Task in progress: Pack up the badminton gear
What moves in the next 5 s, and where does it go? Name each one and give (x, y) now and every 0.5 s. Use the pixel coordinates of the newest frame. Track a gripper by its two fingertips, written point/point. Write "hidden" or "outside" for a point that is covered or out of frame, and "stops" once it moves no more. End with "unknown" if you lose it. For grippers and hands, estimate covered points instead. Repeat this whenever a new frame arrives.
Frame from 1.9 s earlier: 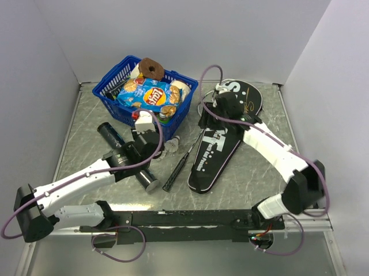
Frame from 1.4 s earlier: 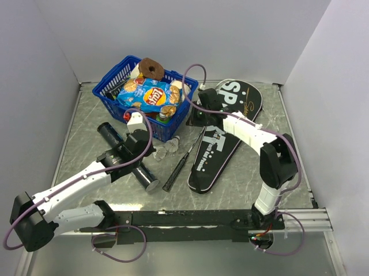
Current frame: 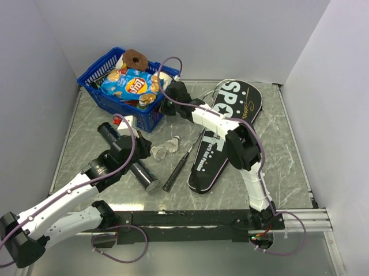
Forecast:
blue basket of groceries: (129, 89) (128, 88) (127, 87) (127, 87) (125, 85) (122, 82) (114, 79) (111, 78) stops
robot's left gripper: (150, 142)/(150, 142) (154, 144)/(154, 144) (152, 138)/(152, 138) (145, 130)/(158, 127) (149, 122)/(159, 120) (154, 109)/(163, 107) (142, 103)/(150, 100) (92, 111)/(100, 106) (92, 115)/(98, 109) (142, 96)/(152, 92) (171, 85)/(172, 85)
robot's right gripper: (157, 110)/(157, 110) (170, 89)/(170, 89) (187, 102)/(196, 105) (198, 126)/(210, 128) (198, 137)/(210, 137) (195, 143)/(206, 142) (192, 146)/(203, 144) (185, 152)/(196, 149) (177, 154)/(188, 150) (181, 153)/(193, 150) (186, 152)/(198, 149)

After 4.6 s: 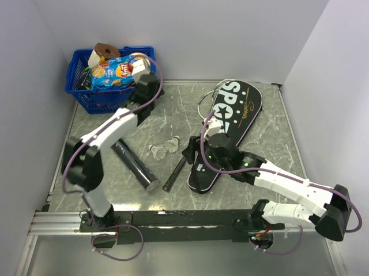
blue basket of groceries: (111, 79) (111, 79) (108, 80) (101, 82) (92, 84) stops
robot's left gripper: (150, 89)/(158, 86) (173, 85)/(174, 85) (162, 86)/(162, 86) (149, 89)/(149, 89) (139, 92)/(140, 91) (120, 87)/(132, 81) (117, 140)/(132, 129) (116, 154)/(129, 139) (112, 149)/(124, 135) (112, 149)/(125, 138) (111, 149)/(122, 140)
robot's right gripper: (183, 152)/(195, 148) (186, 152)/(197, 149) (184, 158)/(194, 154) (181, 161)/(191, 157) (180, 162)/(190, 159) (185, 163)/(198, 159) (188, 165)/(203, 159) (184, 170)/(199, 164) (181, 173)/(195, 166) (179, 177)/(192, 170) (179, 178)/(192, 170)

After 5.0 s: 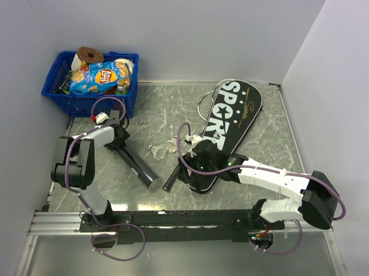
black shuttlecock tube: (130, 156) (131, 158) (125, 152) (146, 162) (162, 182) (165, 196) (163, 198) (163, 199) (164, 200) (164, 201) (167, 202)
clear plastic tube lid: hidden hidden hidden (162, 121) (195, 153) (207, 171) (206, 173) (206, 174) (206, 176) (208, 178) (211, 179)
robot's left gripper: (112, 149)/(122, 140) (112, 142)/(124, 134) (115, 132)/(131, 129) (155, 140)/(167, 149) (174, 166)/(182, 180) (183, 178)/(189, 194) (183, 180)/(190, 197) (183, 181)/(189, 198) (183, 182)/(190, 199) (184, 184)/(190, 201) (188, 186)/(194, 203)
robot's right gripper: (179, 178)/(192, 170) (178, 177)/(191, 171) (183, 165)/(196, 157) (201, 164)/(215, 156) (215, 181)/(225, 170) (212, 188)/(218, 176) (201, 185)/(207, 175) (202, 183)/(205, 177) (203, 181)/(203, 181) (204, 184)/(204, 184) (210, 183)/(210, 183)

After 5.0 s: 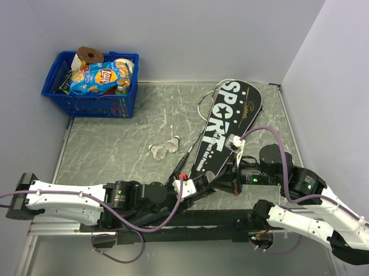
black shuttlecock tube: (167, 202) (169, 202) (167, 205) (167, 205) (167, 205) (166, 206) (162, 207) (156, 204) (151, 200) (148, 197) (148, 198)
clear plastic tube lid: (211, 179) (214, 180) (212, 184) (214, 182) (226, 165) hidden (248, 167) (248, 167) (248, 167) (248, 167) hidden
robot's left gripper: (187, 186)/(194, 203) (189, 186)/(196, 204) (187, 190)/(192, 207) (187, 191)/(192, 208) (186, 190)/(192, 207) (187, 190)/(192, 208) (179, 188)/(185, 206) (177, 189)/(184, 206) (171, 183)/(180, 200) (159, 176)/(170, 191) (160, 177)/(170, 192)
robot's right gripper: (209, 184)/(209, 184) (212, 184)/(212, 184) (209, 191)/(209, 191) (208, 192)/(208, 192) (219, 175)/(219, 175) (234, 152)/(234, 152) (242, 164)/(242, 164) (240, 156)/(244, 159) (206, 130)/(212, 131) (176, 144)/(185, 141) (170, 145)/(179, 140)

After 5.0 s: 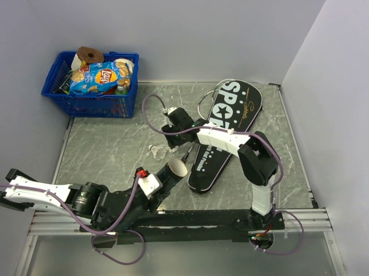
black shuttlecock tube: (148, 198) (148, 198) (148, 198) (148, 198) (151, 195) (155, 191) (154, 186) (153, 186) (151, 189) (150, 191) (150, 193)
white shuttlecock: (173, 144) (173, 144) hidden hidden hidden (212, 134) (213, 141) (210, 157) (208, 173) (204, 179) (197, 180)
robot's left gripper: (160, 177)/(170, 192) (160, 177)/(170, 193) (160, 178)/(170, 193) (160, 178)/(170, 193) (165, 179)/(175, 195) (171, 174)/(180, 191) (170, 167)/(177, 182) (171, 172)/(177, 188) (172, 177)/(176, 193) (174, 181)/(176, 198) (175, 183)/(177, 200)
robot's right gripper: (169, 145)/(179, 140) (170, 145)/(179, 140) (176, 137)/(176, 137) (183, 133)/(183, 133) (211, 122)/(211, 122) (218, 129)/(218, 129) (220, 139)/(220, 139) (216, 155)/(216, 155) (214, 171)/(214, 171) (210, 174)/(210, 174) (198, 179)/(198, 179)

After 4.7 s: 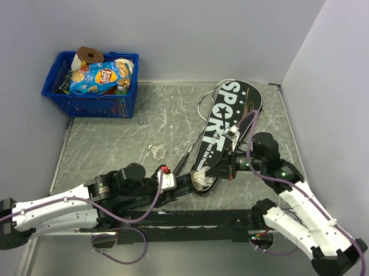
black shuttlecock tube: (150, 193) (150, 193) (151, 193) (152, 193) (152, 191) (149, 185) (144, 177) stops
robot's left gripper: (175, 182)/(177, 199) (175, 183)/(177, 200) (172, 181)/(174, 198) (173, 180)/(176, 197) (173, 180)/(176, 197) (166, 168)/(172, 184) (155, 156)/(165, 170) stops
robot's right gripper: (206, 173)/(206, 173) (194, 180)/(194, 180) (184, 183)/(184, 183) (192, 174)/(198, 169) (205, 140)/(214, 138) (181, 133)/(189, 134) (164, 146)/(171, 150) (155, 150)/(162, 155) (151, 142)/(158, 148) (153, 142)/(155, 144) (157, 143)/(157, 143)

